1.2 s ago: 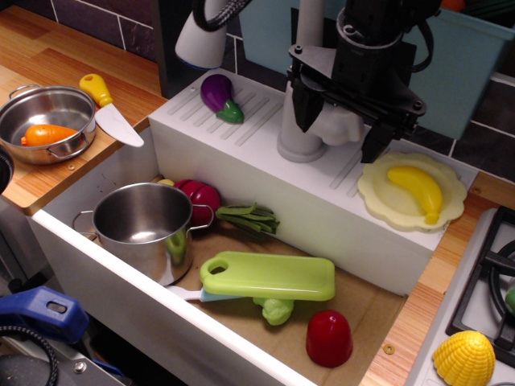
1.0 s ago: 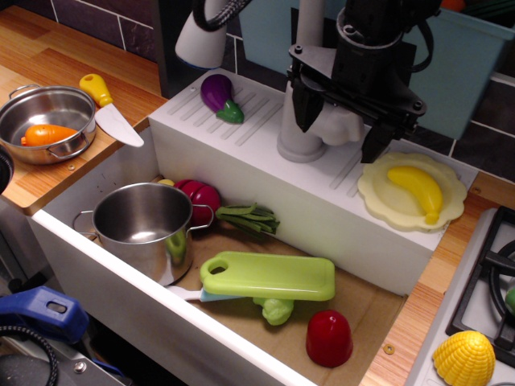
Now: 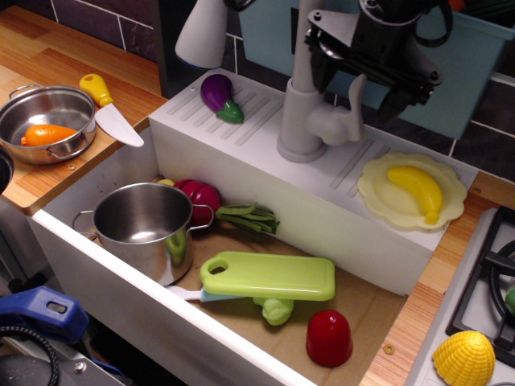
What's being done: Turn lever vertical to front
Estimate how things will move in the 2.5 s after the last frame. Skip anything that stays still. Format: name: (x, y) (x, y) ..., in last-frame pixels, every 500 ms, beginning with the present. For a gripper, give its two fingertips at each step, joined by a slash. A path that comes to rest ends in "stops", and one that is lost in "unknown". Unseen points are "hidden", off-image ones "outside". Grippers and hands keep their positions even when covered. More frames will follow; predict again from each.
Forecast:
gray faucet lever: (346, 117) (346, 117) (345, 118) (341, 122) (336, 129) hidden
black robot gripper: (320, 92)/(381, 123) (338, 96)/(381, 115) (342, 99)/(363, 107) (332, 119)/(350, 125) (317, 146)/(335, 152) (308, 172)/(325, 177)

